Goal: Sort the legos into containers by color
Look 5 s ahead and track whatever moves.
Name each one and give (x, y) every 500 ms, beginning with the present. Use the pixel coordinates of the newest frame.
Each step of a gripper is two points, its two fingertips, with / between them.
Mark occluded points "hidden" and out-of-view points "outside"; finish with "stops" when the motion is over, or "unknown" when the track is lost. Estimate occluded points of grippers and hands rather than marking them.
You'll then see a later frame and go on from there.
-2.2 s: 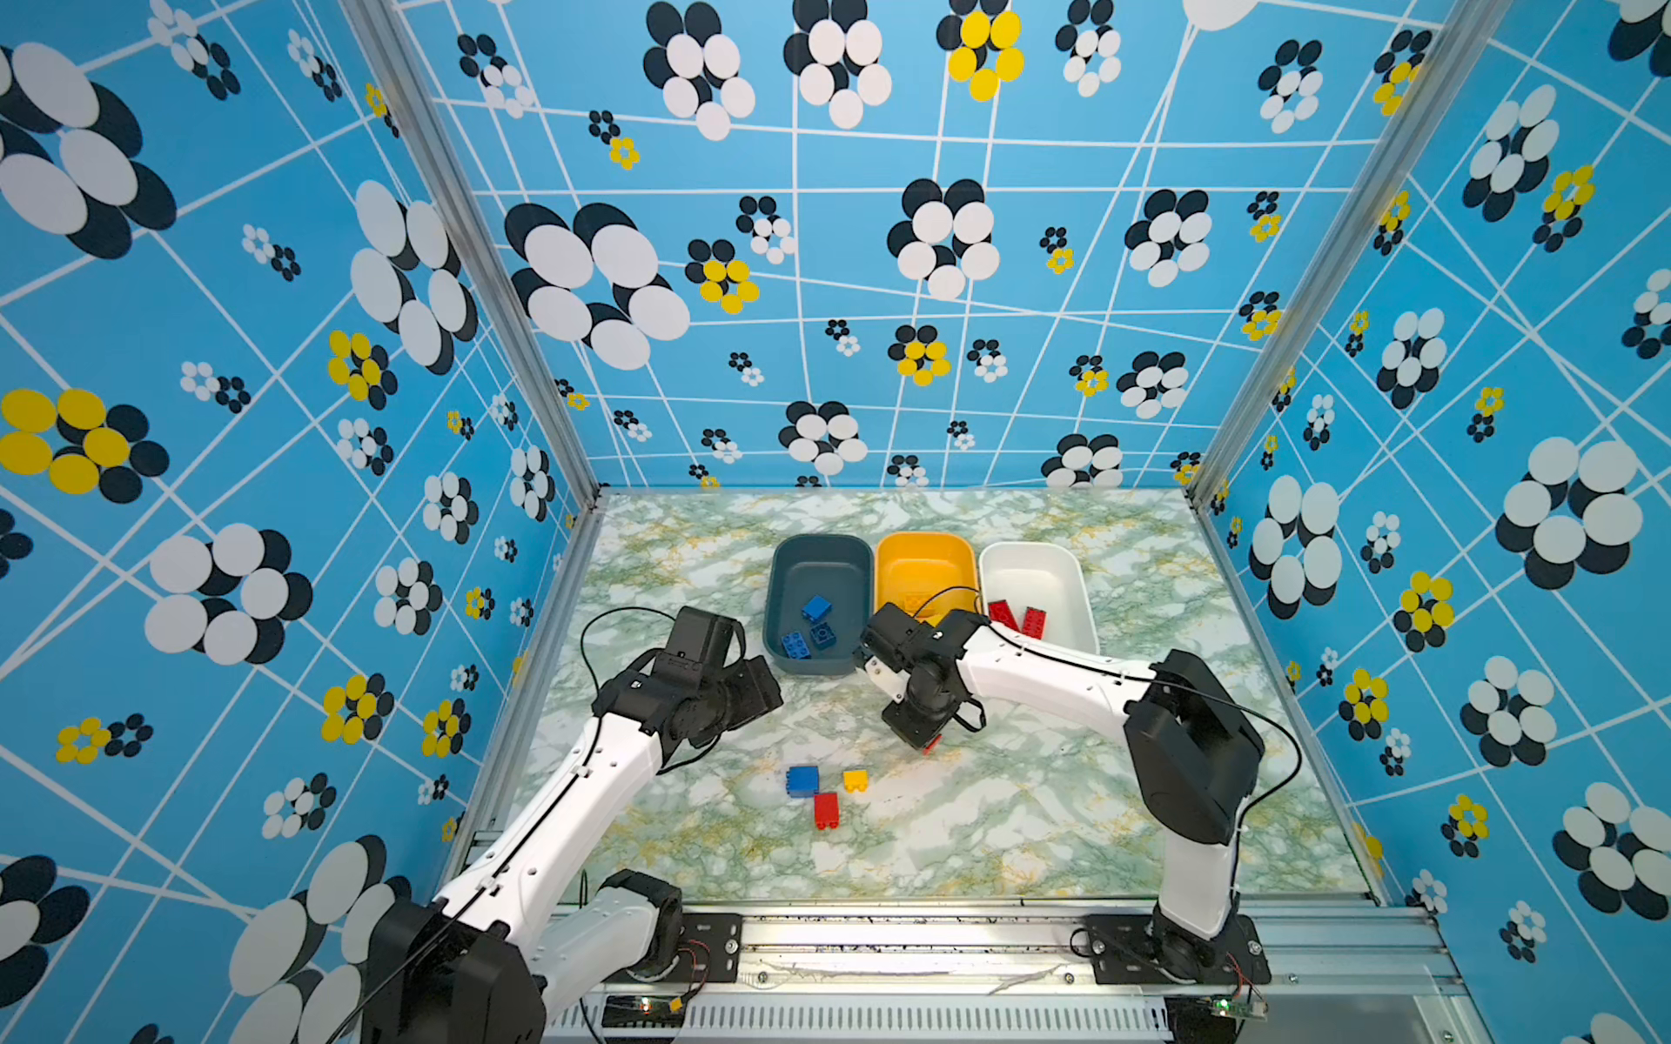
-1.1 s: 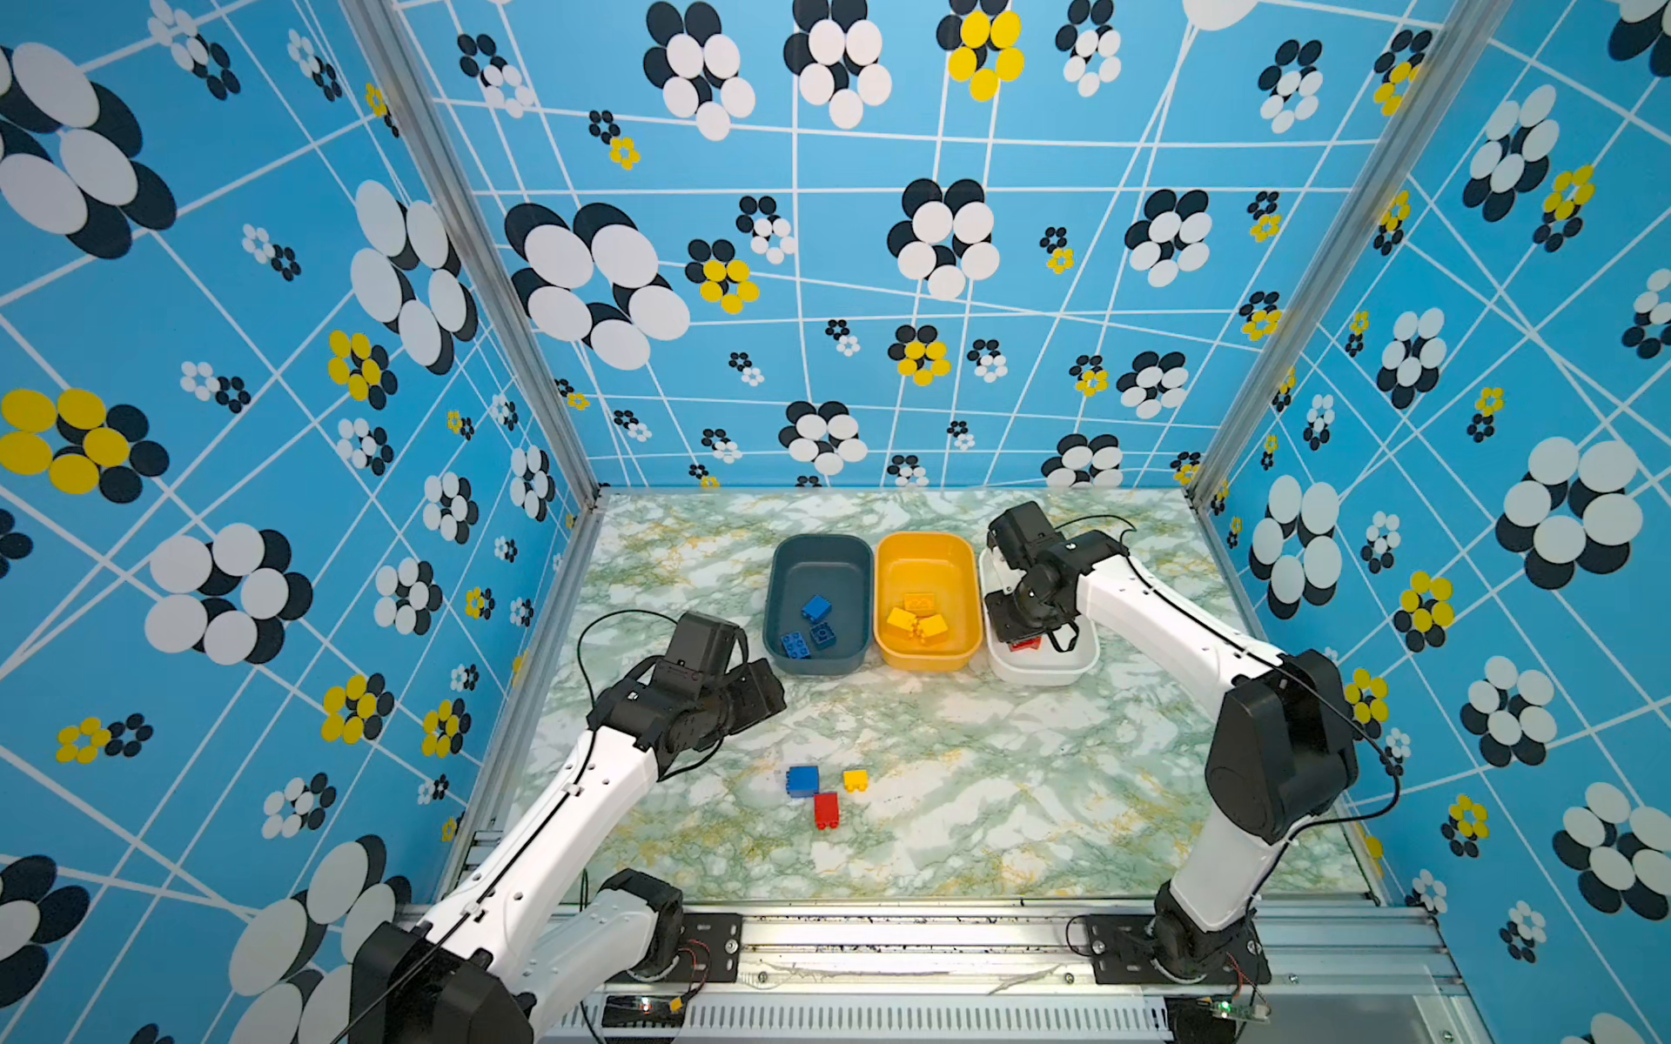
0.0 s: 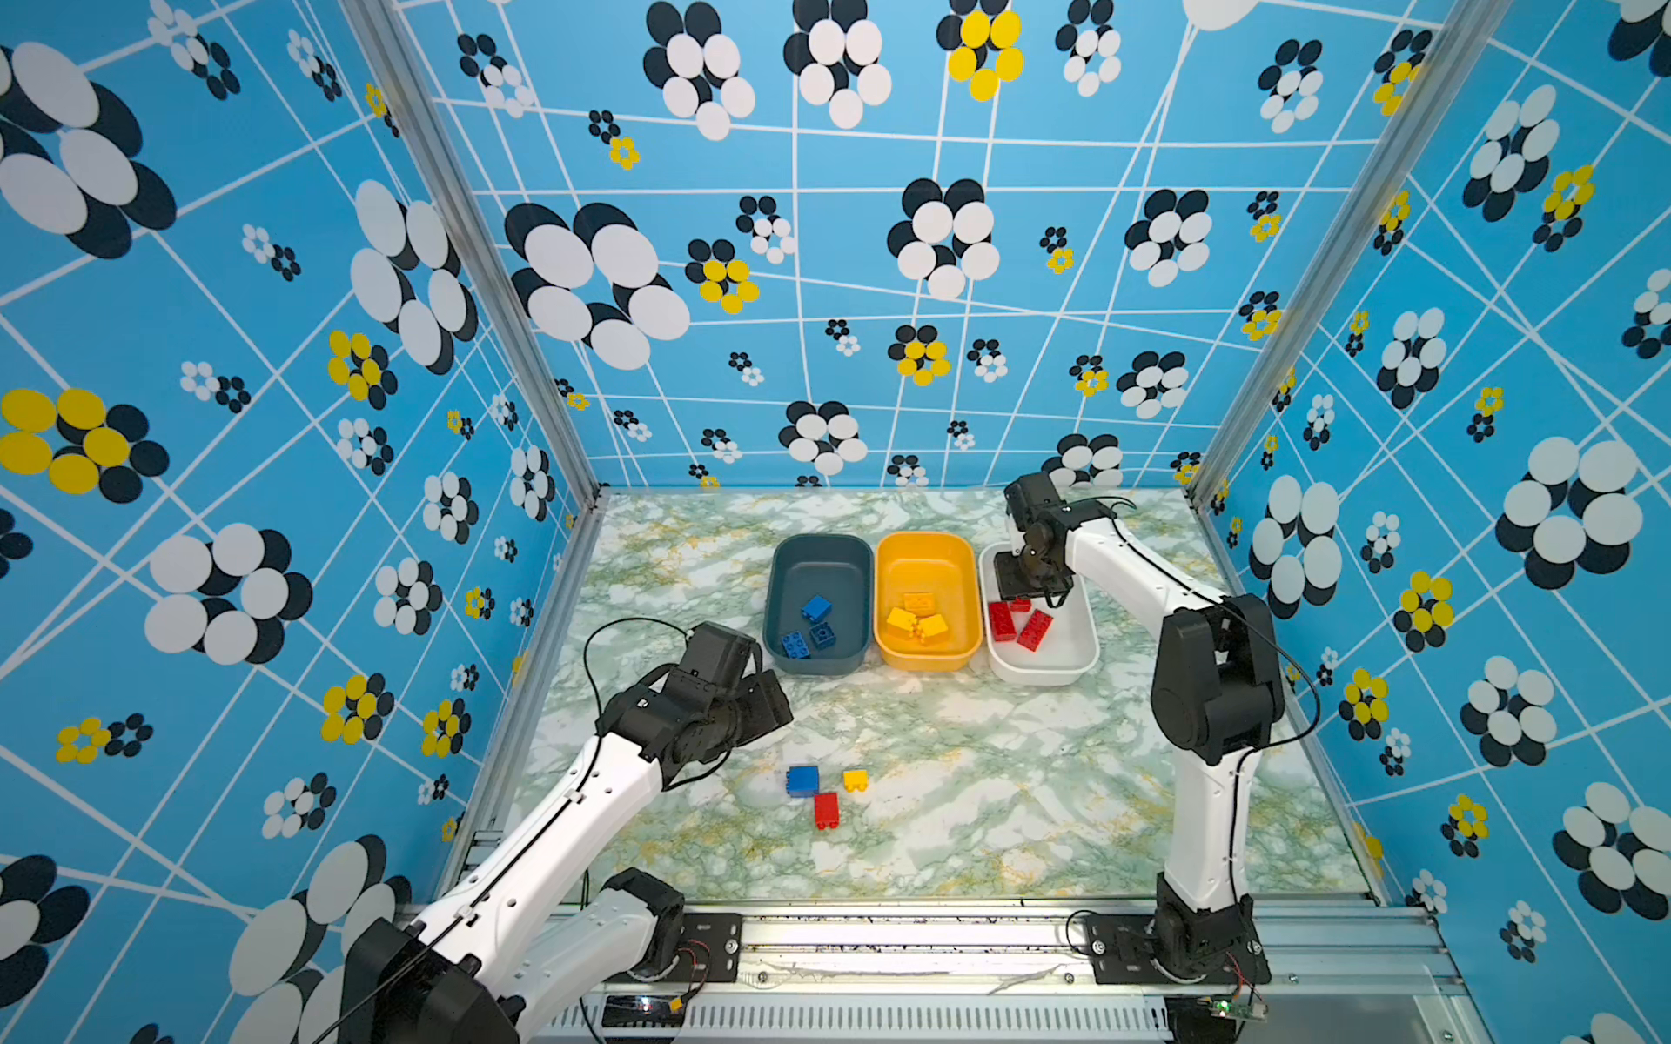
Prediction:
blue lego brick: (802, 780) (802, 780) (802, 780) (802, 780) (806, 780) (816, 762) (822, 741) hidden hidden hidden hidden
robot's left gripper: (735, 728)/(786, 702) (751, 751)/(805, 732) (775, 766)/(832, 764) (780, 772)/(830, 772) (792, 772)/(829, 770) (798, 766)/(827, 765) (809, 692)/(839, 690) (809, 606)/(838, 604) (830, 606)/(856, 606) stops
robot's right gripper: (1003, 591)/(1034, 588) (1011, 597)/(1049, 594) (1023, 613)/(1067, 611) (1027, 628)/(1072, 627) (1028, 627)/(1073, 626) (1023, 629)/(1076, 629) (1021, 674)/(1080, 682) (1028, 680)/(1088, 696) stops

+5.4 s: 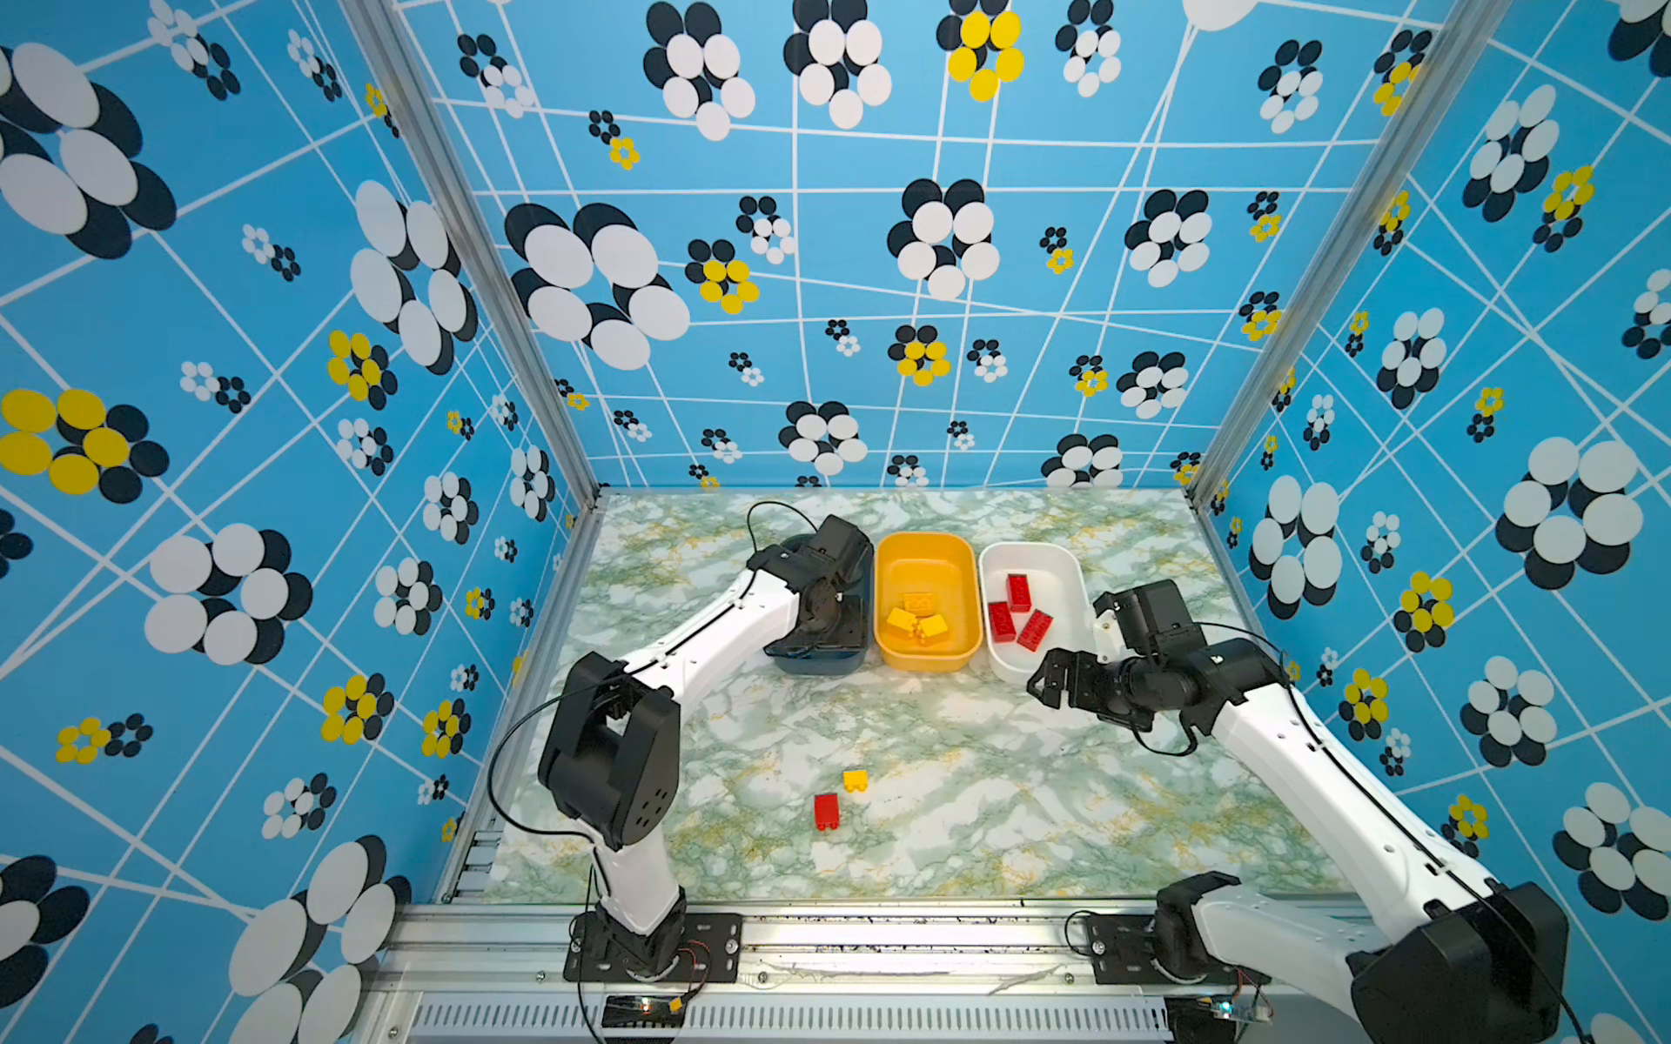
robot's left gripper: (813, 640)/(859, 639) (807, 695)/(861, 693) (786, 757)/(844, 753) (786, 800)/(843, 793) (804, 813)/(847, 808) (810, 818)/(843, 814) (814, 818)/(837, 815) (839, 753)/(863, 751) (892, 686)/(915, 687) (958, 625)/(979, 627) (1001, 609)/(1022, 612)
robot's right gripper: (1030, 687)/(1091, 705) (1017, 682)/(1076, 697) (1008, 678)/(1065, 692) (999, 673)/(1055, 685) (995, 675)/(1051, 686) (996, 674)/(1051, 685) (997, 673)/(1052, 684) (1000, 686)/(1056, 697) (1010, 700)/(1068, 716) (1029, 713)/(1090, 735) (1039, 723)/(1101, 747)

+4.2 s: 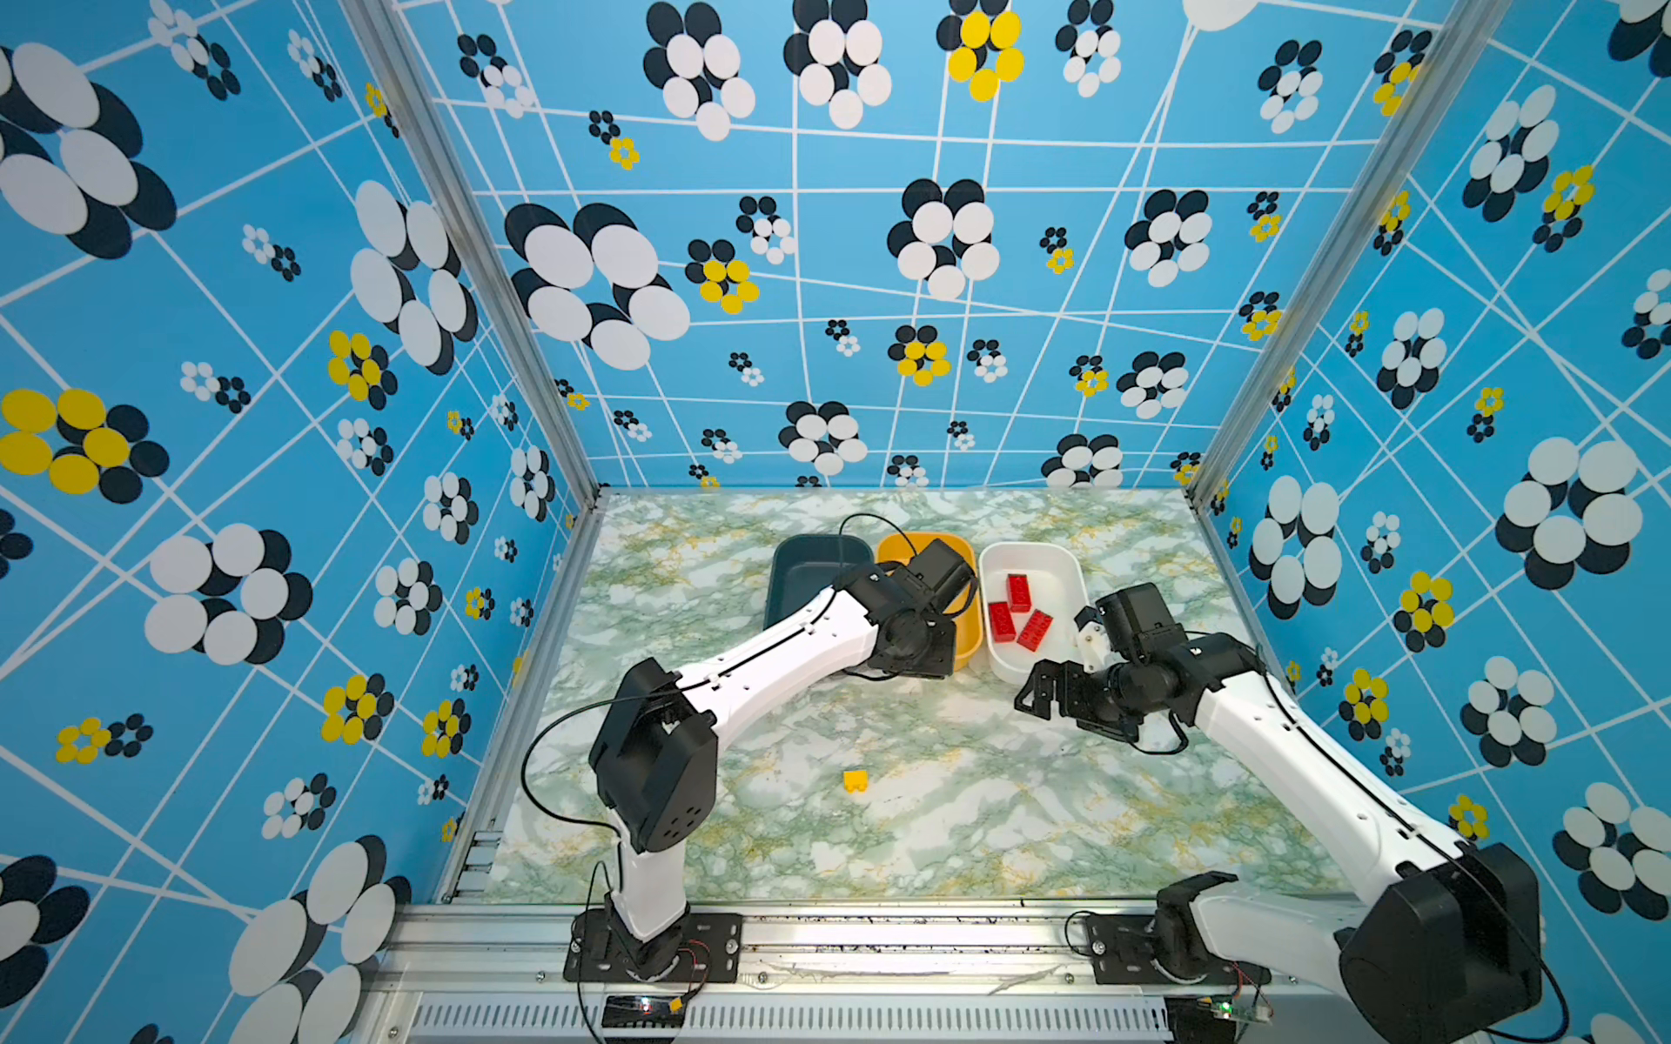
robot's left gripper: (916, 663)/(939, 664) (978, 613)/(1000, 616) (1002, 622)/(1022, 623) (999, 625)/(1035, 627) (997, 621)/(1034, 624) (955, 637)/(995, 641) (883, 685)/(927, 690) (832, 732)/(882, 733) (820, 772)/(868, 773) (829, 777)/(873, 778) (831, 786)/(871, 787)
robot's right gripper: (1018, 704)/(1077, 722) (1036, 718)/(1097, 741) (1044, 728)/(1107, 753) (1048, 725)/(1112, 750) (1045, 721)/(1109, 747) (1039, 710)/(1100, 735) (1025, 698)/(1083, 723) (1011, 687)/(1067, 710) stops

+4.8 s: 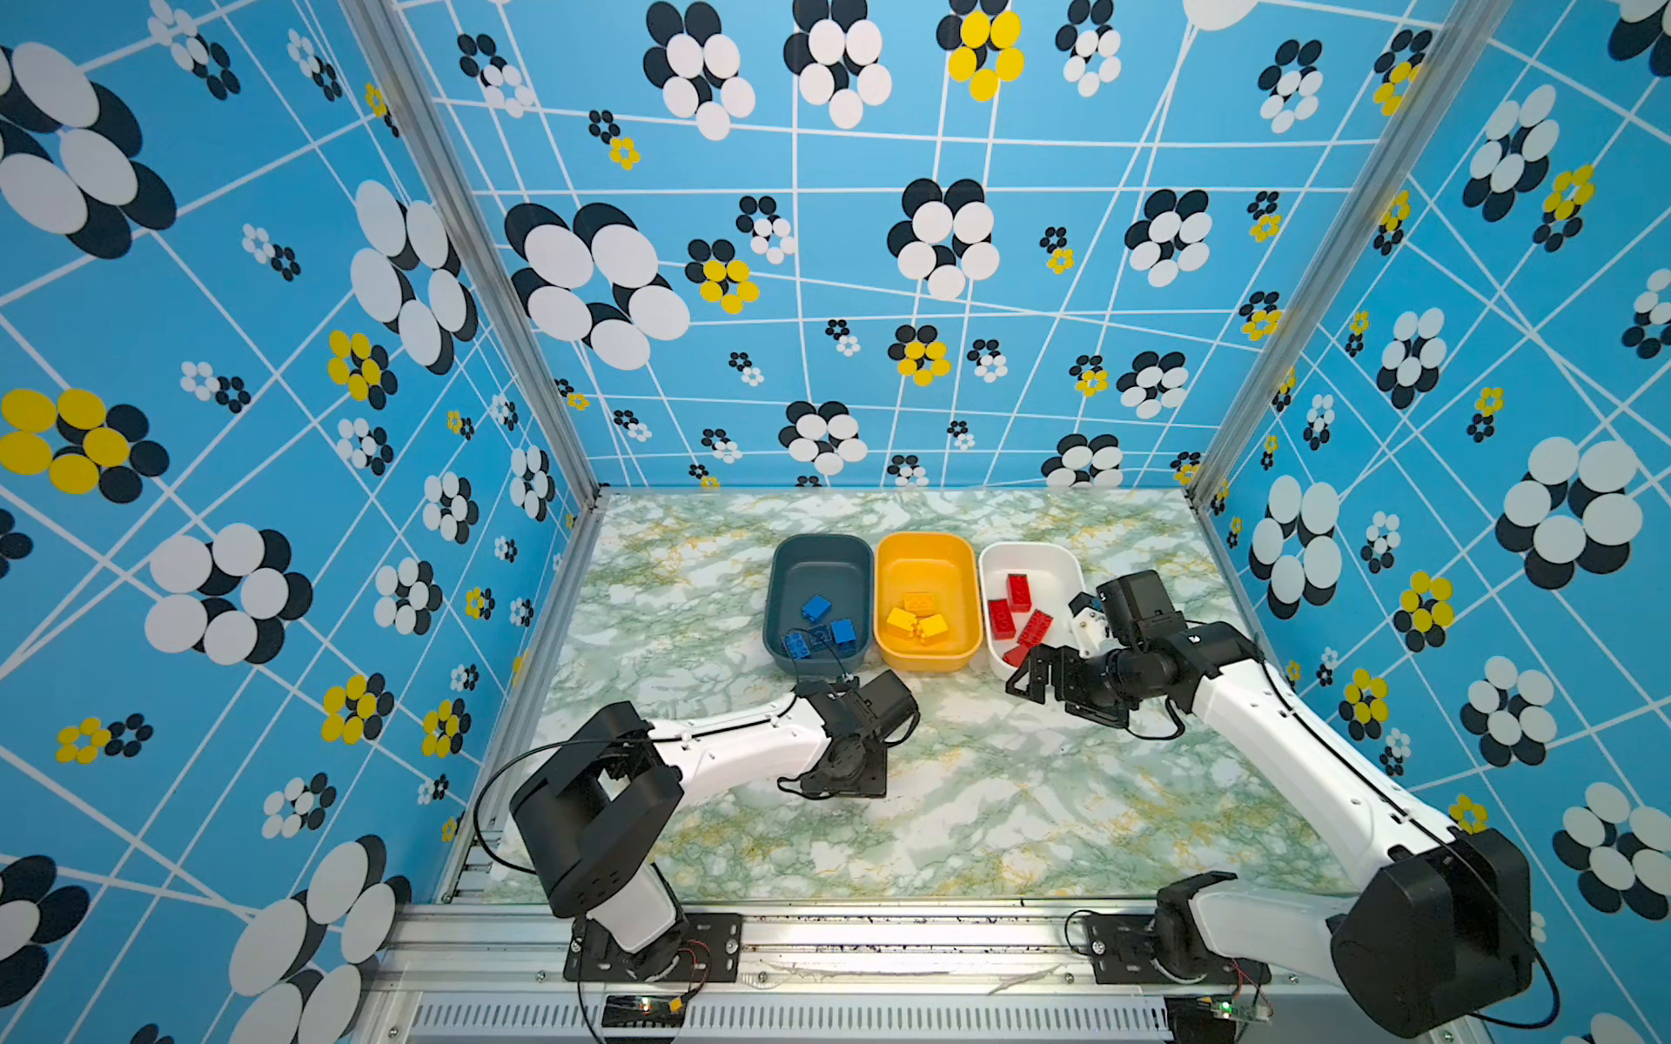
robot's left gripper: (830, 783)/(872, 784) (836, 785)/(872, 786) (847, 780)/(870, 781) (866, 726)/(889, 727) (878, 654)/(900, 656) (890, 616)/(912, 618) (903, 617)/(923, 618) (904, 612)/(929, 614) (900, 609)/(933, 612) (861, 599)/(910, 603) (725, 627)/(788, 623)
robot's right gripper: (1009, 688)/(1065, 707) (1013, 693)/(1069, 713) (1013, 694)/(1069, 714) (1013, 697)/(1070, 719) (1014, 692)/(1070, 716) (1021, 687)/(1078, 713) (1021, 686)/(1078, 713) (1018, 690)/(1075, 716) (1016, 689)/(1074, 715) (1019, 669)/(1077, 691) (1050, 607)/(1113, 618)

